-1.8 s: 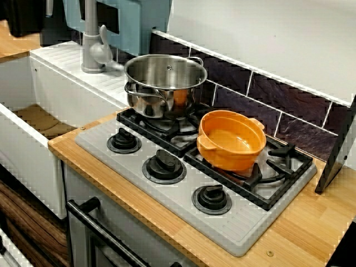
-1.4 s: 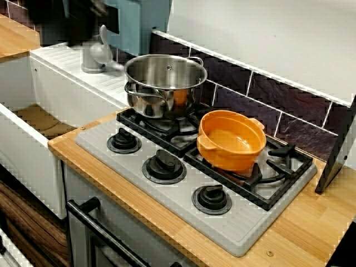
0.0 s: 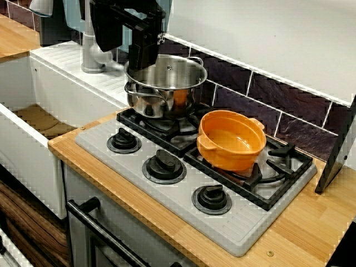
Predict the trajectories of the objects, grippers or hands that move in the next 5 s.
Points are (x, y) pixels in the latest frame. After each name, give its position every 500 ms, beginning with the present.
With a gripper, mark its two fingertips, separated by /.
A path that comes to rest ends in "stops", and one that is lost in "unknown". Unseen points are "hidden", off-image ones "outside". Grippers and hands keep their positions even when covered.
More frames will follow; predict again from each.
orange pot: (231, 140) (231, 140) (231, 140) (231, 140) (231, 140) (231, 140) (231, 140) (232, 140) (235, 139) (240, 128) (240, 104)
black robot gripper: (107, 48)/(140, 68) (126, 55)/(159, 75) (176, 72)/(206, 93) (186, 87)/(217, 107) (195, 103)/(228, 121) (194, 104)/(226, 122) (200, 116)/(230, 136) (202, 121)/(228, 139) (206, 122)/(214, 129) (209, 110)/(216, 116) (208, 84)/(216, 90)

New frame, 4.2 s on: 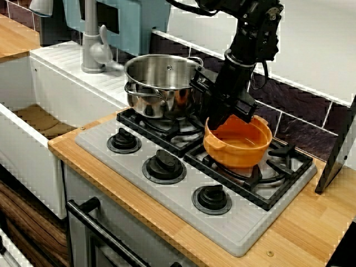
orange pot: (238, 137) (242, 122) (238, 88) (219, 57) (197, 45) (177, 37) (191, 33) (219, 40) (247, 55) (268, 72) (257, 76)
black robot gripper: (205, 121)/(212, 127) (211, 103)/(219, 109) (204, 69)/(213, 74) (183, 41)/(193, 45) (164, 30)/(173, 33) (145, 23)/(155, 25) (161, 14)/(171, 19) (190, 16)/(200, 22) (217, 26)/(226, 34) (238, 41)/(243, 50) (230, 46)/(235, 55)

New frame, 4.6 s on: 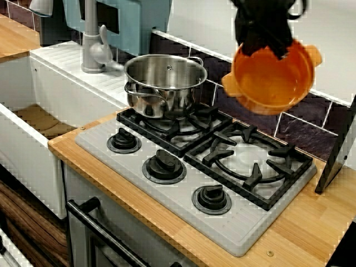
orange pot: (272, 76) (253, 76) (234, 76) (212, 78) (191, 72) (194, 64) (239, 66) (271, 95) (264, 131) (242, 144) (241, 137)
black robot gripper: (242, 43)/(247, 53) (227, 47)/(232, 55) (213, 51)/(217, 57) (195, 54)/(200, 60) (177, 48)/(181, 53) (177, 40)/(180, 46) (214, 41)/(220, 47) (241, 69)/(248, 75) (236, 106)/(243, 112) (230, 115)/(233, 123) (237, 109)/(238, 117)

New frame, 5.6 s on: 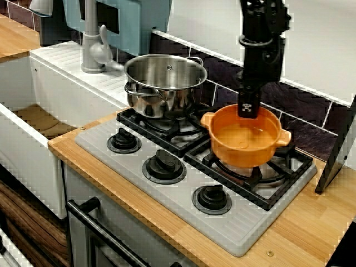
orange pot: (245, 136) (250, 145) (251, 147) (251, 147) (251, 147) (251, 147) (251, 147) (251, 147) (251, 147) (250, 147) (244, 142)
black robot gripper: (249, 110)/(248, 117) (254, 118)/(253, 125) (256, 113)/(253, 132) (257, 110)/(251, 132) (259, 108)/(253, 132) (261, 108)/(256, 133) (259, 115)/(249, 144) (247, 120)/(231, 146) (247, 131)/(232, 158) (246, 144)/(233, 169) (238, 160)/(233, 170)

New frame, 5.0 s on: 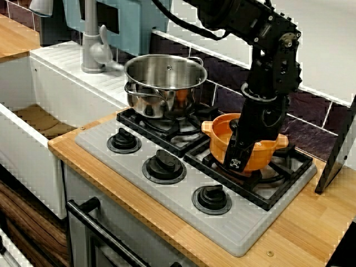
orange pot: (244, 142) (241, 136) (254, 116) (267, 95) (277, 85) (258, 81) (241, 83) (229, 106) (216, 111) (228, 120) (245, 139)
black robot gripper: (238, 160)/(233, 170) (235, 150)/(231, 159) (249, 130)/(245, 139) (264, 109)/(260, 118) (273, 102)/(271, 111) (265, 100)/(267, 109) (254, 103)/(259, 111) (240, 126)/(246, 133) (228, 127)/(232, 135) (238, 136)/(242, 144) (254, 155)/(258, 163)

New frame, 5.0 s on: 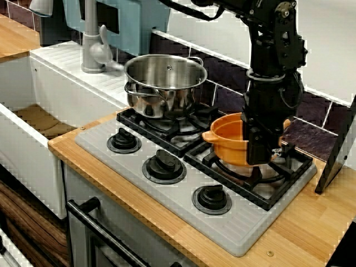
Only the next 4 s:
orange pot: (245, 139) (241, 136) (238, 140) (236, 145) stops
black robot gripper: (254, 155)/(258, 163) (248, 156)/(252, 163) (238, 149)/(246, 163) (226, 140)/(240, 162) (215, 123)/(233, 143) (206, 110)/(226, 129) (201, 113)/(221, 132) (196, 120)/(217, 138) (194, 123)/(214, 142)

